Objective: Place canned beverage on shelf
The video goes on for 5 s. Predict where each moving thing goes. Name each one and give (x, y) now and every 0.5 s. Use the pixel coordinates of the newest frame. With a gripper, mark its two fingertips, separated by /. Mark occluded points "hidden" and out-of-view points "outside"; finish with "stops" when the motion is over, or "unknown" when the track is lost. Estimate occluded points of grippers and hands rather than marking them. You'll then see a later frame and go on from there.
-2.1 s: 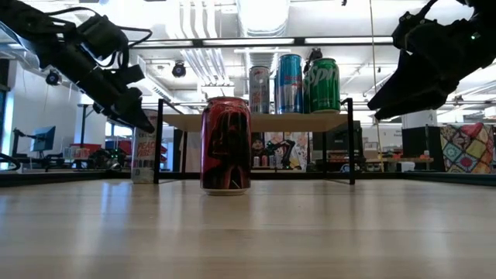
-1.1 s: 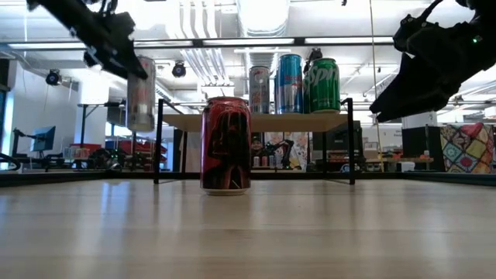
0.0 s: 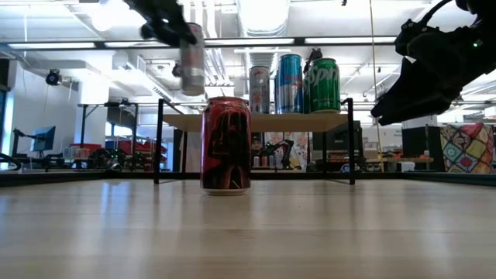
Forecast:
slim silver can with peach lettering: (192, 60) (231, 74) (255, 77) (258, 81) (254, 87) (253, 87) (253, 87) (260, 87) stops
robot's left gripper: (187, 48)/(194, 42) (225, 62)/(233, 57) (249, 63)/(257, 58) (252, 69)/(262, 64) (250, 76)/(262, 72) (236, 52)/(246, 47) (225, 92)/(236, 90) (239, 112)/(246, 111) (219, 109)/(226, 110) (181, 76)/(185, 73) (120, 11)/outside
robot's right gripper: (373, 116)/(381, 124) (373, 115)/(380, 124) (373, 115)/(381, 124) (373, 115)/(381, 124) (373, 115)/(381, 124) (374, 116)/(381, 125) (375, 117)/(382, 126) (375, 118)/(382, 126) (371, 115)/(380, 122) (360, 88)/(366, 96) (349, 54)/(350, 72)

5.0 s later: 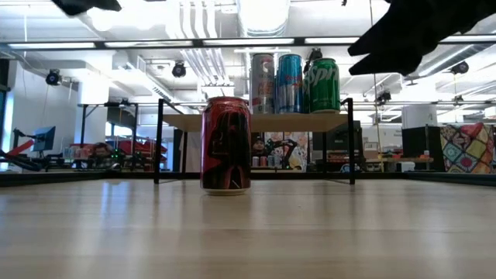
slim silver can with peach lettering: hidden hidden hidden hidden hidden hidden (47, 54) (122, 33) (169, 34) (182, 31) (192, 21)
robot's left gripper: (120, 11)/outside (46, 53)/(49, 21) outside outside outside outside (7, 0)/outside outside outside outside outside
robot's right gripper: (349, 54)/(350, 72) (346, 58)/(348, 76) (337, 41)/(340, 61) (318, 15)/(323, 41) (317, 21)/(322, 48) (317, 24)/(322, 51) (294, 13)/(290, 48) outside/(221, 19) outside/(154, 42) (140, 7)/(147, 47) (140, 20)/(155, 48)

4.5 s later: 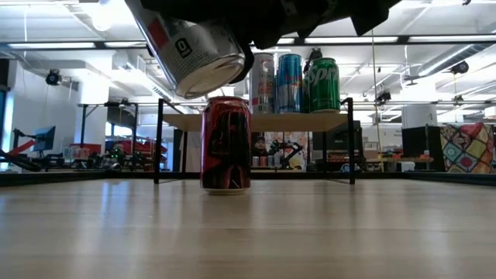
slim silver can with peach lettering: (182, 31) (192, 21) (204, 10) (215, 5) (219, 1) (214, 3) (210, 5) (214, 22) (242, 61) (253, 72) (260, 77)
robot's left gripper: outside outside outside outside outside outside outside outside (239, 44)/(246, 35) (260, 54)/(269, 47) (258, 67)/(268, 62)
robot's right gripper: (140, 7)/(147, 47) (140, 20)/(155, 48) outside outside outside outside outside/(217, 14) outside/(313, 24) (346, 37)/(344, 63) (351, 17)/(350, 44) (358, 16)/(358, 40)

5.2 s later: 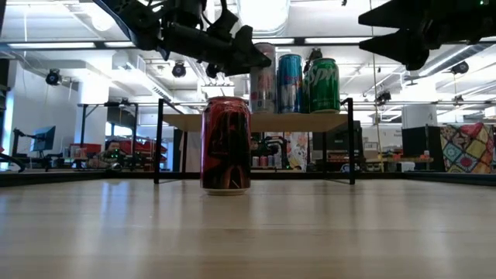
red cola can with black figure: (226, 146) (226, 146) (226, 146) (226, 146) (226, 146) (226, 146) (225, 141) (218, 107) (212, 64) (222, 78) (223, 98)
robot's left gripper: (258, 69)/(269, 63) (253, 66)/(267, 60) (225, 56)/(233, 49) (197, 63)/(192, 49) (203, 91)/(200, 77) (218, 119)/(220, 106) (237, 138)/(245, 132) (229, 96)/(236, 88) (218, 46)/(226, 37) (226, 70)/(235, 65) (225, 96)/(233, 92)
robot's right gripper: (358, 22)/(359, 45) (358, 25)/(359, 49) (359, 45)/(361, 66) (358, 42)/(360, 68) (358, 45)/(360, 71) (356, 51)/(360, 77) (356, 51)/(360, 77) (356, 52)/(359, 77) (351, 55)/(357, 78) (353, 60)/(357, 83) (354, 68)/(359, 88)

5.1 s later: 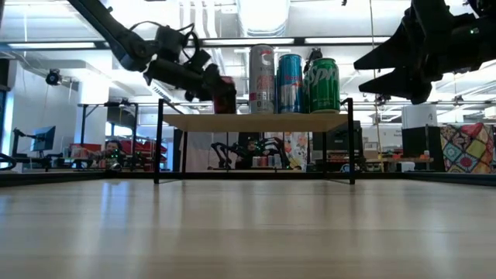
robot's left gripper: (227, 96)/(235, 92) (235, 103)/(243, 97) (218, 74)/(227, 67) (189, 48)/(190, 30) (181, 9)/outside (205, 4)/outside (241, 5)/outside (238, 7)/outside (237, 8)/outside (235, 16)/outside (235, 16)/outside
robot's right gripper: (354, 68)/(359, 89) (355, 71)/(360, 92) (356, 70)/(360, 92) (360, 53)/(355, 81) (377, 42)/(386, 69) (488, 67)/(478, 83) outside outside outside outside outside

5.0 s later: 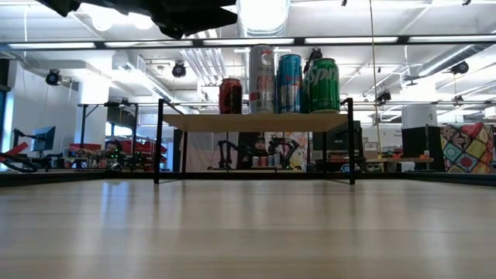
red Coca-Cola can with black lettering: hidden hidden hidden hidden (428, 133) (381, 129) (362, 134) (355, 138) (350, 138) stops
robot's left gripper: (235, 16)/outside (235, 18)/(233, 2) (231, 31)/(231, 17) (215, 53)/(212, 42) (178, 56)/(175, 46) (175, 72)/(169, 62) (190, 76)/(183, 69) (191, 84)/(180, 80) (196, 83)/(186, 77) (207, 82)/(202, 75) (219, 97)/(216, 94)
robot's right gripper: outside outside outside (483, 123)/outside (395, 135)/(457, 147) (325, 98)/(382, 117) (324, 123)/(376, 136) (316, 74)/(365, 100) (389, 70)/(422, 88) (433, 160)/(470, 163) (407, 126)/(422, 139)

